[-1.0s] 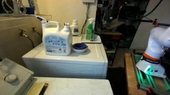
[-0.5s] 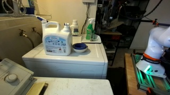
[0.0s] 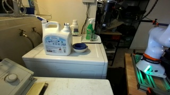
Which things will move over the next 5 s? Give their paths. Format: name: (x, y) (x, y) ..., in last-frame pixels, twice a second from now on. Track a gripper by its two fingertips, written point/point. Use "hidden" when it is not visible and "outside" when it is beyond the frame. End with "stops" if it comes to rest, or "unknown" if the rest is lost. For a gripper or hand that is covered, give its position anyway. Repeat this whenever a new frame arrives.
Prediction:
white bowl: (80, 48) (80, 48) (80, 48) (80, 48) (80, 48) (80, 48) (80, 48) (80, 48) (80, 48) (81, 47) (83, 46)
blue plastic cup: (80, 47) (80, 47) (80, 47) (80, 47) (80, 47) (80, 47) (80, 47) (80, 47) (80, 47) (82, 46) (83, 45)
black robot gripper: (103, 27)/(105, 27) (92, 40)/(96, 39) (88, 40)/(93, 40) (84, 42)/(90, 42) (83, 43)/(89, 43) (83, 43)/(89, 44) (84, 44)/(89, 44) (85, 44)/(88, 44) (85, 44)/(87, 44) (86, 43)/(87, 43) (88, 42)/(89, 41)

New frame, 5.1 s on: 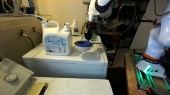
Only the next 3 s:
white bowl: (83, 46) (88, 59) (92, 72) (89, 89) (82, 94) (77, 93) (76, 93)
blue plastic cup: (84, 45) (88, 58) (93, 70) (90, 89) (83, 94) (78, 92) (77, 92)
black robot gripper: (88, 41)/(89, 41) (89, 52)/(90, 51) (91, 62)/(92, 61) (88, 79)/(89, 77) (82, 89)/(83, 88) (78, 83)/(79, 81) (77, 82)/(78, 79)

